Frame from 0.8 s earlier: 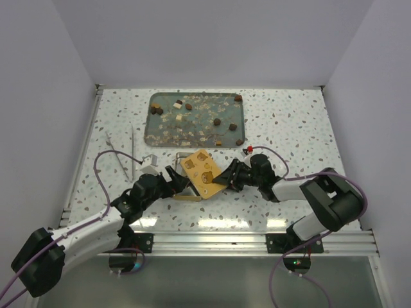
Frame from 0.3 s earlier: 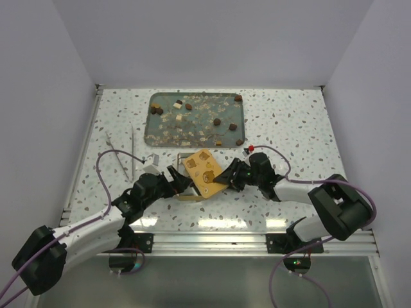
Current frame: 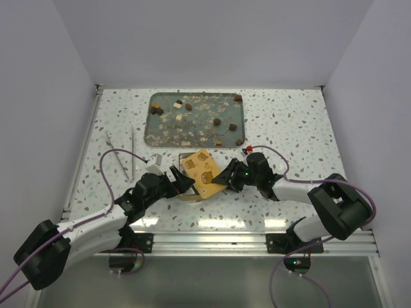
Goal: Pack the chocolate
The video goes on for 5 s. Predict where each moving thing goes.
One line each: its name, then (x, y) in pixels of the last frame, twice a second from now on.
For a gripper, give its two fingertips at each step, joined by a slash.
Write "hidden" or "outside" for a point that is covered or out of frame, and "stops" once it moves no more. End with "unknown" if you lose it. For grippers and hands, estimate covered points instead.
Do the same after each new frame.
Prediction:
yellow tin lid with bear pictures: (204, 173) (201, 173) (199, 172) (198, 172) (198, 173) (197, 173) (197, 171) (195, 171) stops
robot's right gripper: (212, 181)/(218, 185) (209, 182)/(214, 187) (206, 181)/(213, 186) (204, 179)/(212, 184) (204, 182)/(213, 186) (201, 184)/(213, 189) (201, 183)/(213, 188) (198, 183)/(210, 186) (197, 183)/(210, 185) (196, 183)/(209, 184) (197, 181)/(210, 181)

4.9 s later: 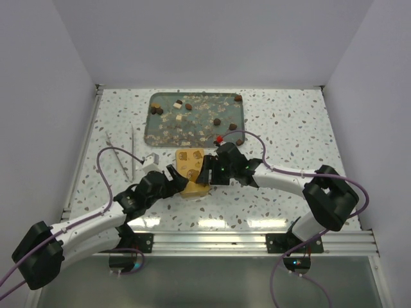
robot's left gripper: (172, 186)/(187, 180) (171, 190)/(185, 183) (172, 193)/(185, 185) (161, 179)/(178, 169) (160, 165)/(178, 157) (161, 163)/(178, 155) (162, 167)/(179, 159) (167, 166)/(183, 158) (177, 167)/(193, 161) (181, 166)/(198, 162) (154, 147)/(174, 142)
robot's right gripper: (197, 182)/(210, 182) (197, 179)/(210, 179) (198, 177)/(212, 176) (193, 160)/(207, 159) (194, 157)/(209, 155) (195, 158)/(210, 156) (195, 159)/(209, 157) (195, 160)/(209, 158) (199, 164)/(214, 163) (202, 167)/(216, 166) (215, 144)/(233, 144)

